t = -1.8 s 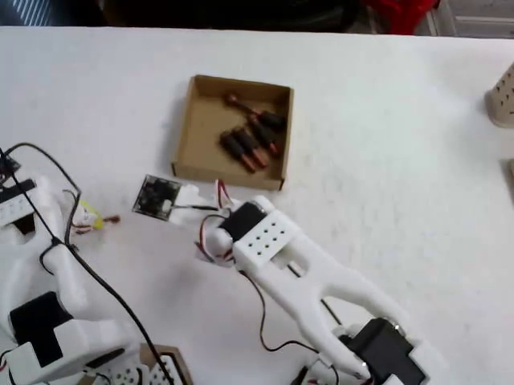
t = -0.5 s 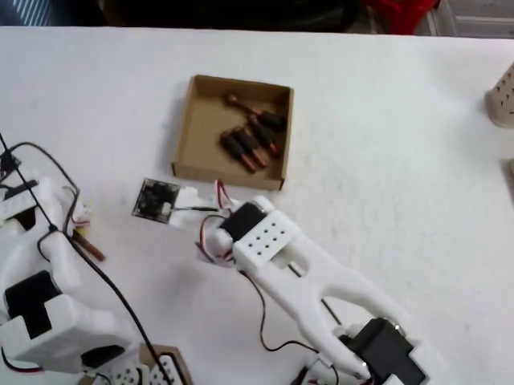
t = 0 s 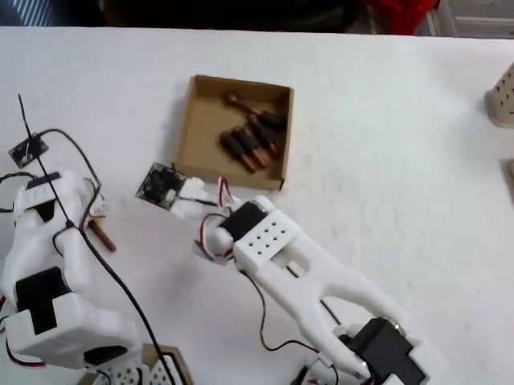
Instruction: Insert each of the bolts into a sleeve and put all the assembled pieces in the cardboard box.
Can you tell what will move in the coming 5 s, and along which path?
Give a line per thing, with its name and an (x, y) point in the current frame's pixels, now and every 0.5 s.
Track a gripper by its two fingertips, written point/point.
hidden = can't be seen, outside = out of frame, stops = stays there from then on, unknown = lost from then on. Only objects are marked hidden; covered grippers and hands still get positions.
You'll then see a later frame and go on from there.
copper-colored bolt: (99, 233) (99, 232) (99, 232) (100, 230) (106, 214) (120, 162) (136, 133) (153, 137) (168, 140) (174, 143) (174, 146)
black sleeve: hidden hidden (168, 235) (164, 212) (179, 182) (179, 182) (179, 182) (179, 182) (179, 182) hidden hidden
left gripper: (94, 220)/(86, 225) (94, 220)/(86, 225) (94, 220)/(86, 225) (95, 218)/(87, 223) (103, 202)/(95, 207) (123, 155)/(111, 157) (142, 126)/(128, 128) (160, 126)/(146, 130) (176, 127)/(161, 131) (181, 130)/(166, 134) (181, 133)/(166, 136)
right gripper: (214, 249)/(222, 240) (195, 260)/(203, 251) (161, 234)/(171, 225) (153, 208)/(166, 200) (169, 176)/(183, 168) stops

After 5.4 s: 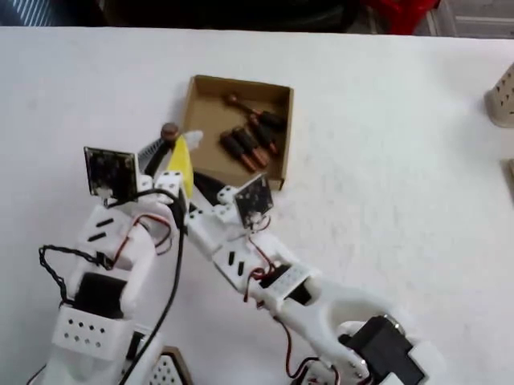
left gripper: (181, 136)/(165, 139) (180, 135)/(165, 138) (179, 134)/(163, 137) (178, 133)/(163, 136) (182, 137)/(166, 141) (193, 159)/(169, 160) (207, 180)/(172, 178) (213, 186)/(168, 182) (195, 159)/(142, 160) (199, 148)/(146, 152) (212, 145)/(158, 150)
right gripper: (169, 178)/(183, 171) (169, 178)/(183, 171) (169, 177)/(183, 170) (169, 175)/(183, 168) (171, 175)/(185, 168) (172, 177)/(186, 169) (174, 181)/(189, 173) (177, 183)/(193, 176) (180, 178)/(197, 171) stops

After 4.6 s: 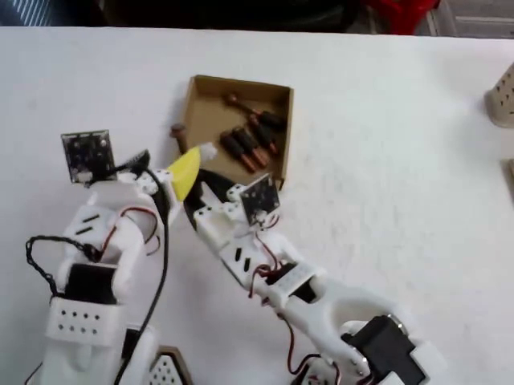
copper-colored bolt: (183, 150) (183, 150) (183, 150) (183, 150) (183, 150) (183, 150) (184, 150) (185, 149) (187, 145) (190, 144) (198, 155)
black sleeve: (191, 185) (191, 185) (191, 185) (191, 185) (191, 185) (191, 185) (191, 185) (192, 184) (193, 181) (195, 178) (201, 176)
left gripper: (201, 147)/(148, 151) (214, 144)/(161, 149) (237, 172)/(183, 168) (210, 166)/(164, 164) (115, 129)/(108, 130) (147, 131)/(138, 132) (170, 140)/(161, 140) (178, 145)/(168, 145) (162, 143)/(153, 144) (147, 143)/(138, 145) (136, 148)/(128, 150)
right gripper: (181, 177)/(198, 170) (181, 177)/(198, 170) (181, 177)/(198, 170) (181, 177)/(198, 170) (181, 177)/(198, 170) (181, 177)/(198, 170) (181, 177)/(198, 170) (181, 176)/(198, 169) (182, 173)/(200, 165) (184, 170)/(203, 162) (190, 167)/(209, 160)

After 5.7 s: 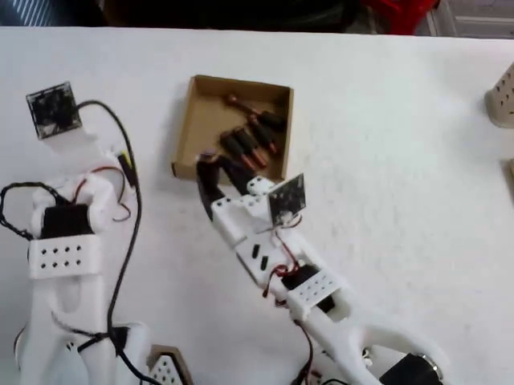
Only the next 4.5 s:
copper-colored bolt: (209, 169) (232, 144) (255, 120) (258, 127) (257, 142) (258, 149) stops
black sleeve: (209, 172) (232, 147) (255, 121) (258, 127) (256, 141) (256, 147) stops
left gripper: (121, 156)/(112, 158) (123, 183)/(114, 184) (124, 210)/(115, 210) (136, 227)/(127, 227) (149, 243)/(141, 242) (153, 258)/(145, 257) (154, 263)/(146, 261) (156, 267)/(147, 265) stops
right gripper: (198, 164)/(218, 157) (222, 141)/(241, 135) (245, 118)/(263, 113) (249, 126)/(266, 121) (249, 142)/(265, 136) (247, 147)/(268, 140) (284, 166)/(302, 160) (320, 186)/(335, 181) (333, 245)/(347, 242) (330, 265)/(342, 263)

